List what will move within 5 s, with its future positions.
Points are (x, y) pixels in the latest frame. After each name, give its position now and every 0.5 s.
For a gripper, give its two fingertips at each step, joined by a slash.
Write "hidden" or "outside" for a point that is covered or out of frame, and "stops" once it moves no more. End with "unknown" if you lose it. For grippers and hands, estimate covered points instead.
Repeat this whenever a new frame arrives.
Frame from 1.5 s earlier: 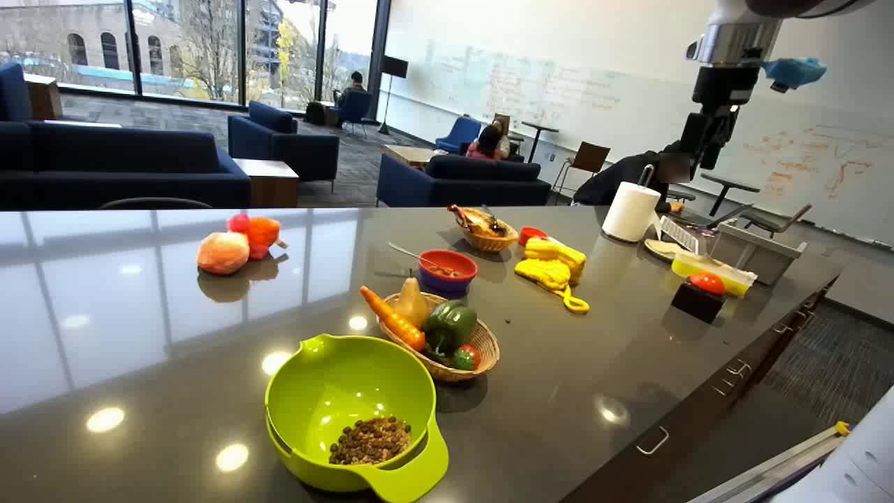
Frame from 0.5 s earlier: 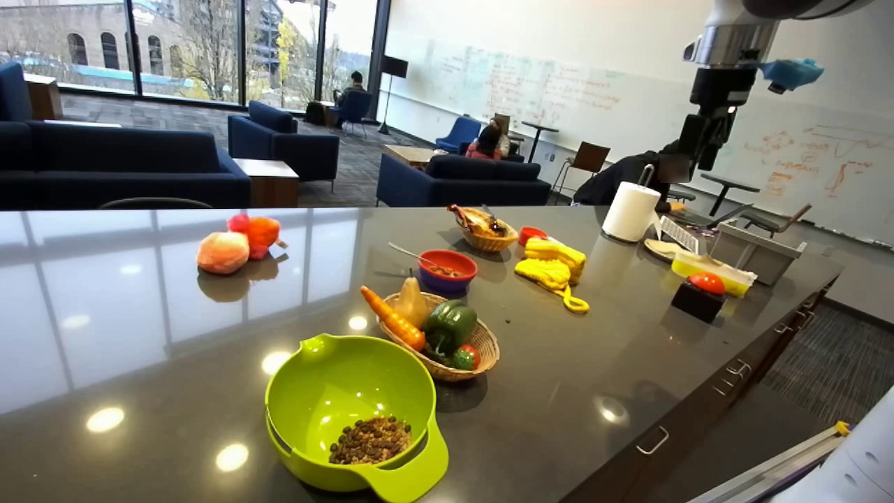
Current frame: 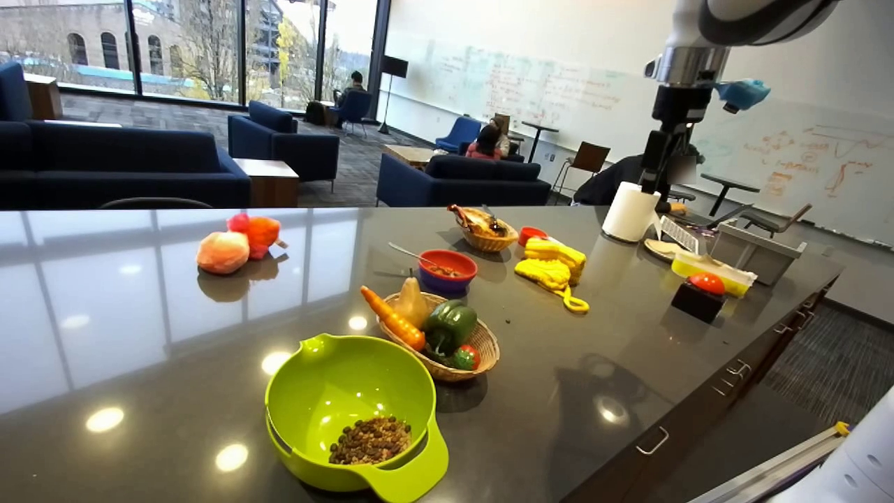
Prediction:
gripper: (663, 183)/(646, 194) (619, 185)/(606, 197) (573, 181)/(562, 192) (521, 179)/(512, 190) (473, 190)/(466, 201) (442, 203)/(436, 215) (421, 221)/(415, 233) (417, 237)/(411, 249) (409, 242)/(403, 254) (403, 249)/(399, 256) (399, 257)/(398, 259)

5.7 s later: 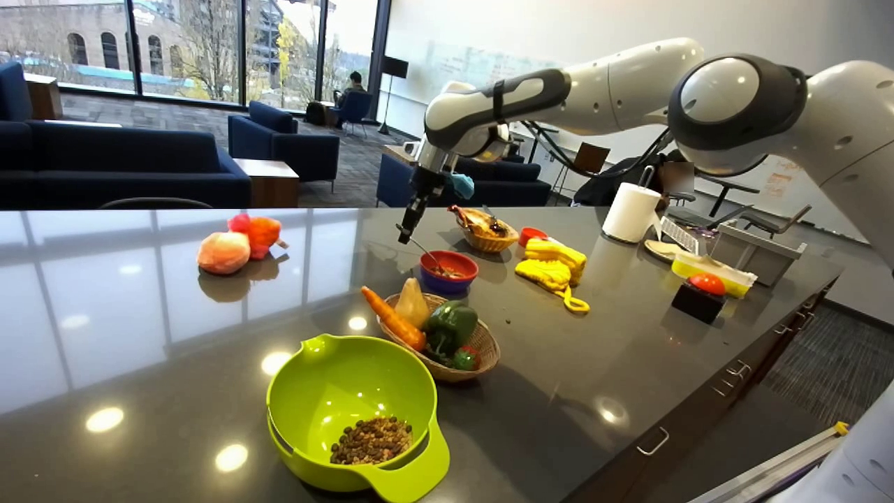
silver fork: (423, 249) (426, 237) (431, 231) (434, 231) (416, 242) (394, 256) (378, 258) (368, 260) stops
gripper: (404, 240)/(403, 242) (411, 218)/(409, 220) (423, 206)/(421, 208) (432, 209)/(430, 211) (439, 210)/(436, 212) (450, 215)/(447, 217) (451, 218)/(442, 224) (430, 221)/(422, 233) (412, 226)/(409, 241) (399, 230)/(399, 245) (390, 242)/(391, 258)

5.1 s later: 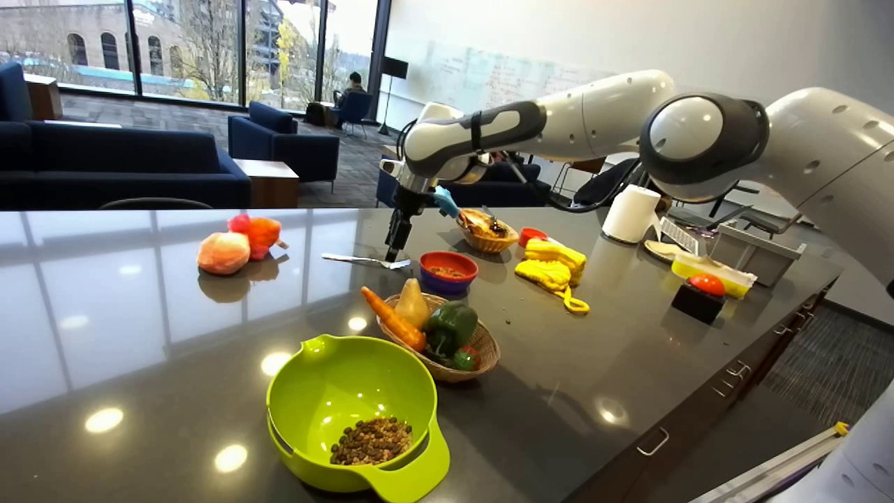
gripper: (389, 244)/(390, 260) (382, 255)/(384, 271) (383, 260)/(385, 271) (384, 263)/(385, 268) (385, 262)/(386, 267) (391, 236)/(391, 240) (407, 212)/(406, 216) (400, 210)/(399, 218) (392, 228)/(388, 241) (380, 243)/(371, 256) (377, 251)/(366, 265)

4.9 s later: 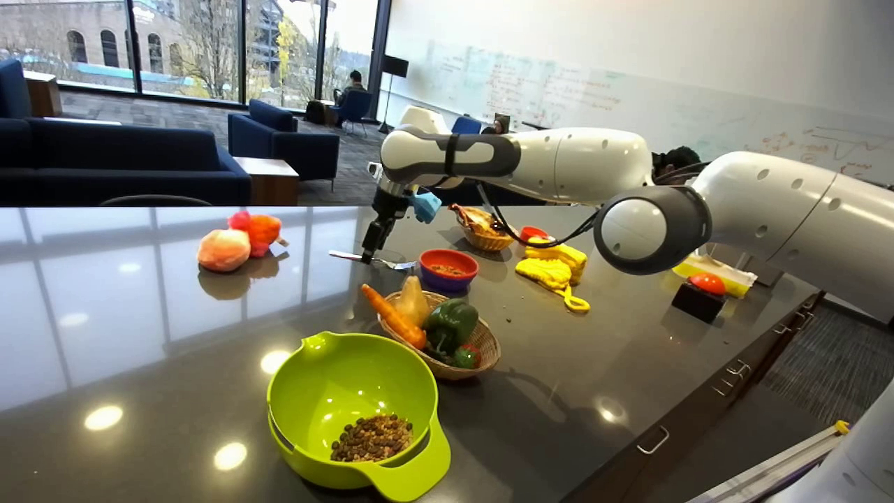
silver fork: (373, 260) (373, 259) (374, 259) (375, 256) (378, 242) (382, 215) (397, 187) (408, 174) (418, 165) (428, 159) (440, 157)
gripper: (377, 250)/(366, 263) (377, 258)/(367, 271) (378, 258)/(373, 264) (376, 259)/(375, 260) (379, 244)/(378, 245) (383, 216)/(383, 217) (399, 189)/(398, 190) (412, 173)/(411, 174) (417, 162)/(416, 162) (426, 157)/(425, 157) (438, 154)/(437, 153)

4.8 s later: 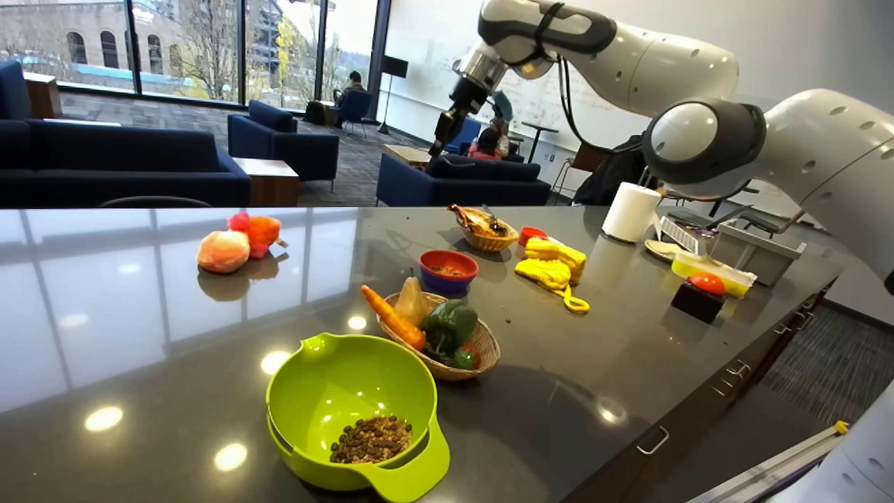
silver fork: (433, 158) (450, 157) (467, 163) (483, 170) (487, 170) (484, 164) (474, 154) (468, 154) (475, 166) (483, 181) (489, 202)
gripper: (434, 156)/(433, 156) (447, 152)/(446, 152) (473, 164)/(471, 163) (488, 172)/(486, 171) (491, 172)/(489, 171) (488, 163)/(486, 163) (473, 149)/(471, 149) (471, 152)/(468, 152) (475, 163)/(473, 163) (483, 181)/(480, 181) (489, 204)/(486, 204)

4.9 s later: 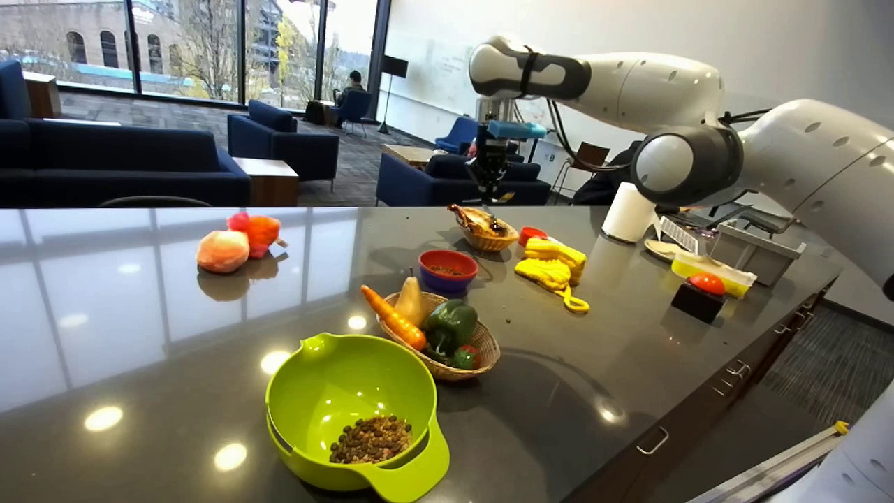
silver fork: (489, 200) (487, 212) (480, 211) (470, 211) (466, 210) (477, 201) (491, 199) (504, 205) (507, 218) (502, 232) (499, 246)
gripper: (488, 202)/(486, 202) (486, 211)/(484, 211) (481, 212)/(478, 212) (468, 211)/(466, 211) (467, 213)/(464, 213) (477, 203)/(475, 202) (494, 198)/(492, 197) (513, 205)/(511, 204) (512, 215)/(510, 215) (502, 241)/(501, 241) (499, 267)/(498, 267)

